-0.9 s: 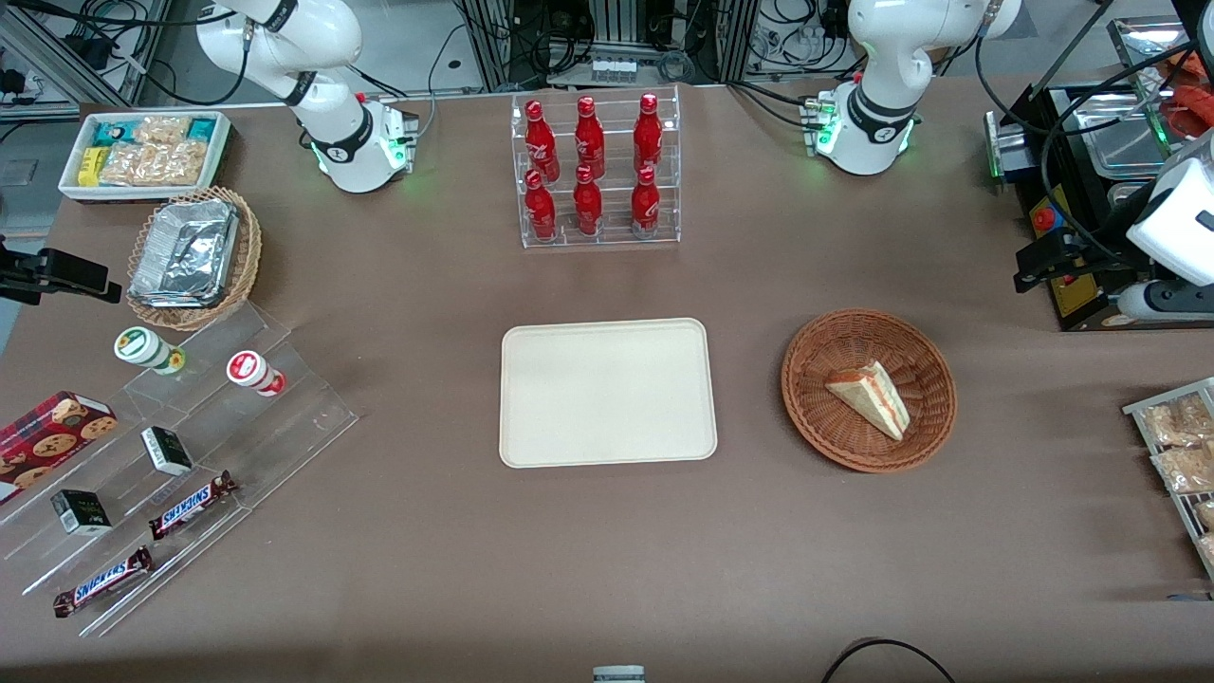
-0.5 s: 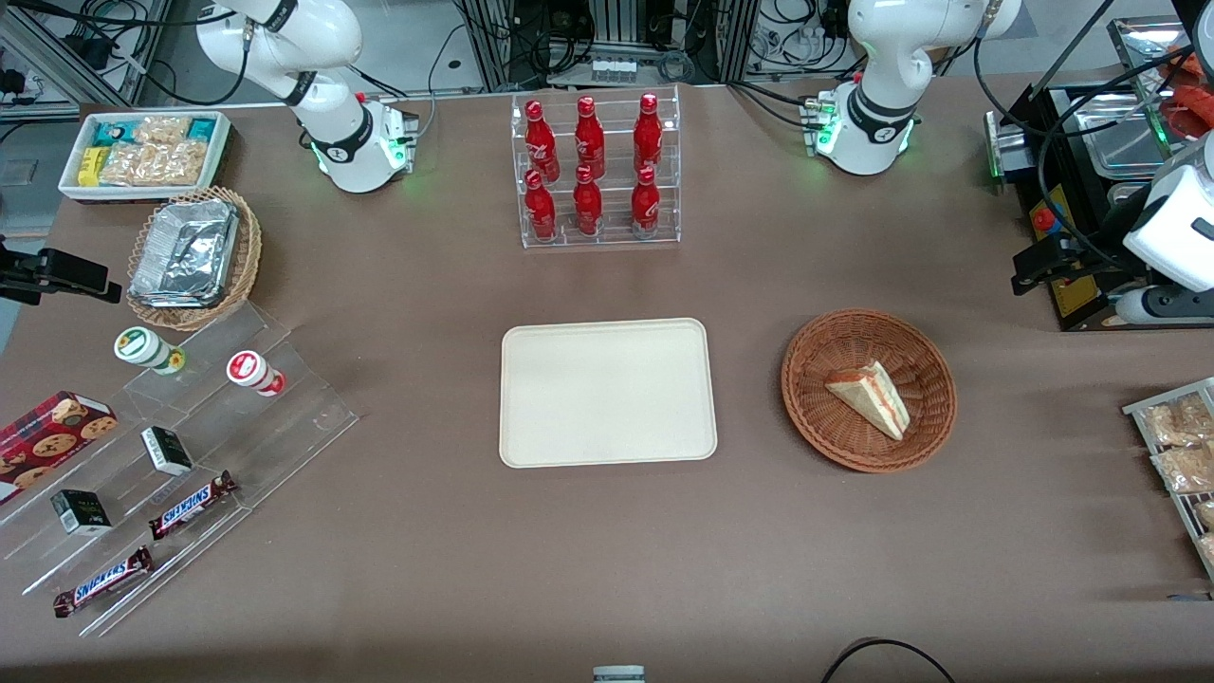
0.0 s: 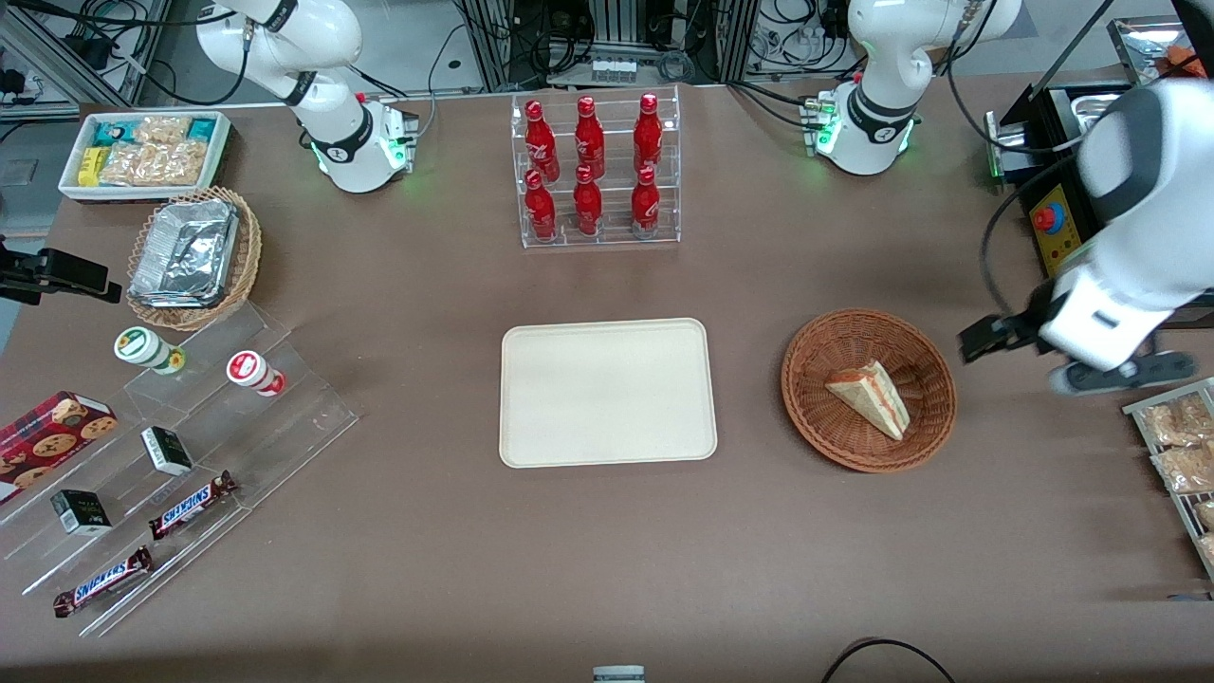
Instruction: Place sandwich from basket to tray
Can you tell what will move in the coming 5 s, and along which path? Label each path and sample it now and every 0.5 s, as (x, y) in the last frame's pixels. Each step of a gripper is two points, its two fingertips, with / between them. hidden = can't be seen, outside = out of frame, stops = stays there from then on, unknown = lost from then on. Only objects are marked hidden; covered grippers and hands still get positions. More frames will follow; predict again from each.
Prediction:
triangular sandwich: (871, 398) (871, 398) (871, 398) (867, 395) (863, 392) (858, 388) (768, 392) (655, 398) (621, 396) (604, 393) (599, 389)
gripper: (969, 355)/(1036, 346) (878, 393)/(925, 368) (861, 386)/(902, 358) (850, 395)/(887, 368) (866, 391)/(881, 381) (869, 375)/(876, 371) (755, 365)/(764, 362) (647, 366)/(656, 364) (601, 365)/(609, 365) (606, 378)/(614, 378) (593, 366)/(603, 367)

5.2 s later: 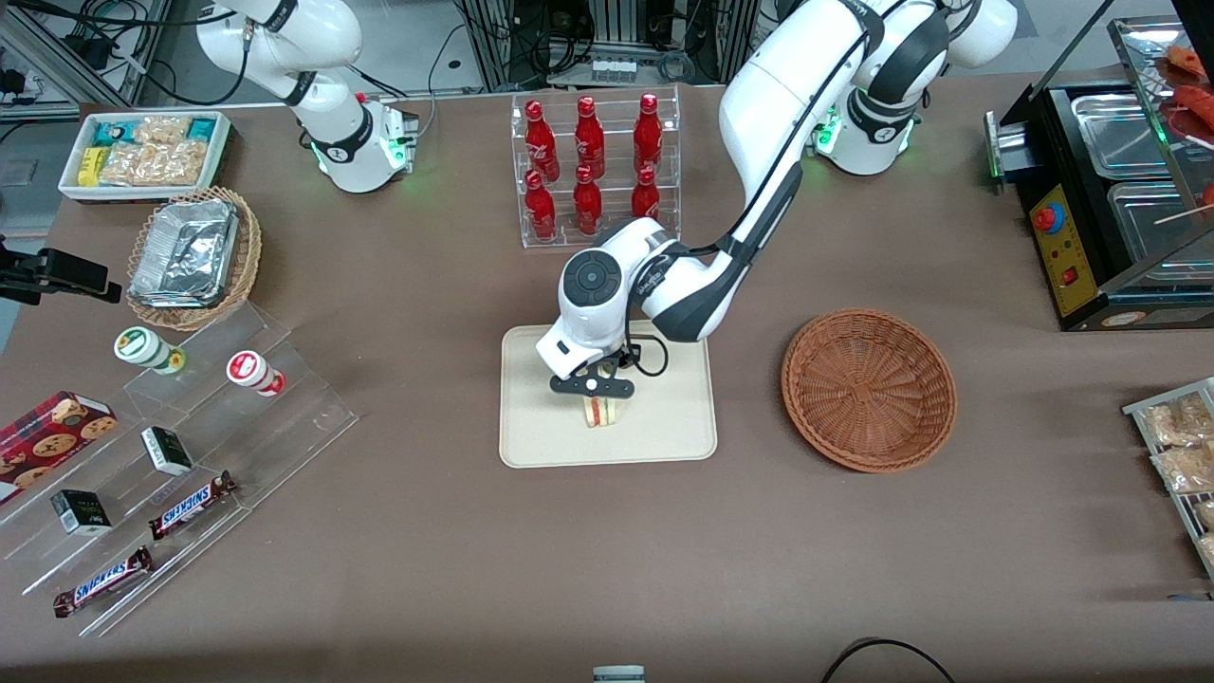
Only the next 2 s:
gripper: (590, 367)/(608, 368) (577, 371)/(631, 372) (685, 382)/(750, 370) (870, 331)/(947, 322) (985, 281)/(1064, 279)

